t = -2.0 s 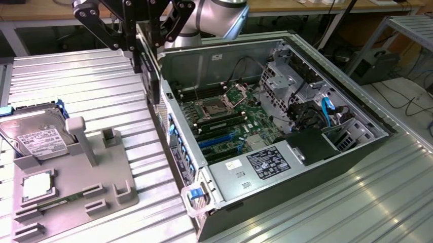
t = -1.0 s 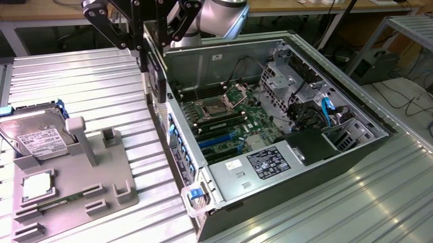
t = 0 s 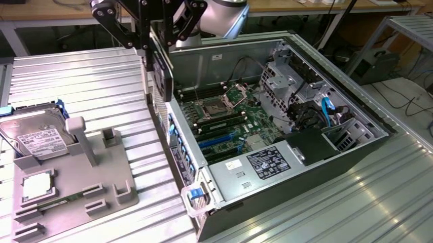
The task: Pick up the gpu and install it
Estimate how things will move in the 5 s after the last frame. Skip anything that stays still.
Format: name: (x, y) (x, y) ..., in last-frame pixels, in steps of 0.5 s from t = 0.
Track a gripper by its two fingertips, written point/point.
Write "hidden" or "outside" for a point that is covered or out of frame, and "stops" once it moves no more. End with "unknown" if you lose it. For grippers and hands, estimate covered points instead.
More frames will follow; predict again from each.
graphics card with black fan: (161, 67) (164, 66) (167, 66) (170, 65) (173, 65) (175, 64) (178, 64) (180, 63) (183, 63) (186, 62) (189, 62)
gripper: (163, 64)/(151, 67) (166, 64)/(154, 66) (169, 64)/(157, 66) (172, 63)/(159, 65) (174, 63)/(162, 65) (177, 62)/(165, 65) (179, 62)/(167, 64) (181, 62)/(169, 64) (184, 61)/(172, 64) (186, 61)/(175, 63) (189, 61)/(178, 63)

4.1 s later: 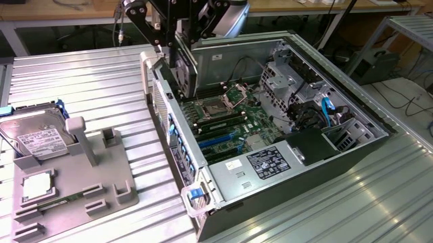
graphics card with black fan: (184, 63) (187, 62) (190, 62) (192, 61) (195, 61) (198, 61) (201, 60) (204, 60) (206, 59) (209, 59) (211, 58)
gripper: (184, 61)/(173, 64) (187, 61)/(175, 63) (190, 61)/(179, 63) (192, 60)/(181, 62) (195, 60)/(184, 62) (198, 59)/(187, 62) (201, 59)/(190, 61) (204, 59)/(193, 61) (206, 58)/(196, 60) (209, 58)/(198, 60) (212, 58)/(201, 60)

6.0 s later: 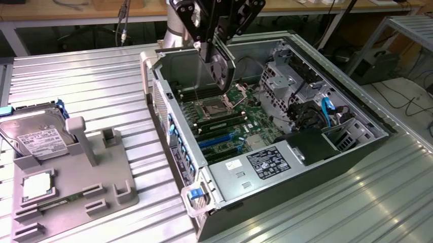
graphics card with black fan: (218, 57) (220, 57) (223, 57) (225, 56) (228, 55) (231, 55) (234, 54) (237, 54) (239, 54) (242, 53) (245, 53)
gripper: (217, 57)/(207, 59) (220, 56)/(210, 58) (222, 56)/(212, 58) (225, 56)/(215, 58) (228, 55)/(218, 57) (230, 55)/(220, 57) (233, 55)/(224, 56) (236, 54)/(226, 56) (238, 54)/(229, 56) (241, 53)/(232, 55) (244, 53)/(235, 55)

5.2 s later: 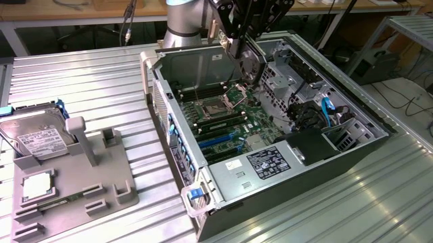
graphics card with black fan: (246, 53) (249, 52) (252, 51) (254, 51) (257, 50) (259, 50) (259, 49) stops
gripper: (245, 53)/(236, 55) (248, 53)/(239, 54) (251, 52)/(242, 54) (253, 52)/(244, 54) (257, 51)/(248, 53) (260, 51)/(251, 53) (264, 50)/(255, 52) stops

